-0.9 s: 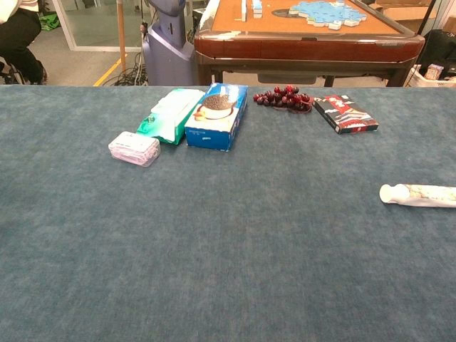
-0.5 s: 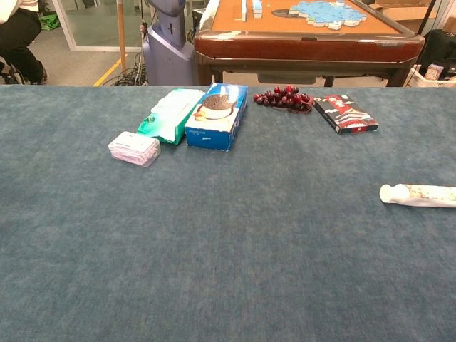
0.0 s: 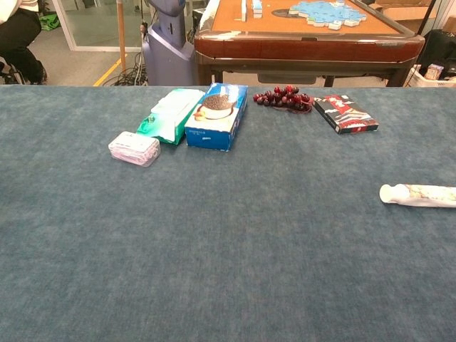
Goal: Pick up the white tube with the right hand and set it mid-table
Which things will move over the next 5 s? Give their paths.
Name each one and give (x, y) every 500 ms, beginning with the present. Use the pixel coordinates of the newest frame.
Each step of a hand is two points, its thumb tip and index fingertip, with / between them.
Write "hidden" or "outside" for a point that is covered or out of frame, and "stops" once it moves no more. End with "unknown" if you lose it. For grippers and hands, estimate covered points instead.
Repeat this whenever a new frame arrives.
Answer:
white toothpaste tube: (438, 197) (438, 197) (438, 197) (438, 197) (437, 195) (416, 186) (368, 150) (305, 138) (260, 144) (240, 144) (232, 142)
left robot hand: outside outside outside outside outside outside (2, 155)/(19, 103) (37, 177)/(101, 126) (72, 194)/(151, 144) (89, 205)/(168, 157) (90, 214)/(169, 167)
right robot hand: outside outside (429, 200)/(410, 170) (427, 208)/(413, 183) (426, 202)/(415, 185) (402, 189)/(394, 172) (352, 154)/(339, 136) (290, 148)/(270, 130) (246, 157)/(226, 140) (224, 157)/(205, 142) (216, 158)/(197, 142)

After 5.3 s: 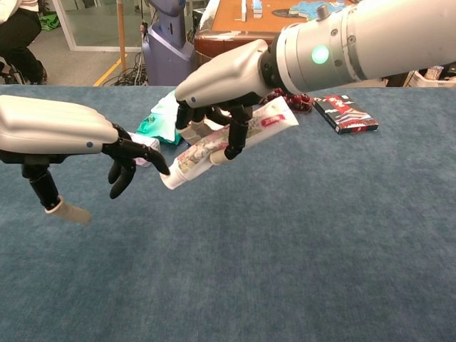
white toothpaste tube: (229, 140) (224, 134) (224, 127) (226, 121) (226, 116) (223, 111) (213, 106) (251, 102) (287, 135) (282, 173) (267, 211)
left robot hand: (89, 219)/(168, 174) (88, 223)/(167, 177) (92, 224)/(171, 178) (93, 224)/(172, 177) (90, 226)/(165, 184) (92, 226)/(160, 190) (97, 228)/(161, 194) (82, 219)/(155, 174) (63, 206)/(138, 157) (44, 193)/(114, 139) (25, 179)/(90, 120)
right robot hand: (212, 159)/(194, 143) (207, 157)/(191, 141) (208, 150)/(193, 135) (208, 144)/(194, 129) (207, 137)/(193, 121) (203, 132)/(189, 116) (192, 127)/(180, 109) (229, 124)/(216, 106) (264, 152)/(253, 135) (299, 157)/(270, 117) (335, 154)/(281, 85)

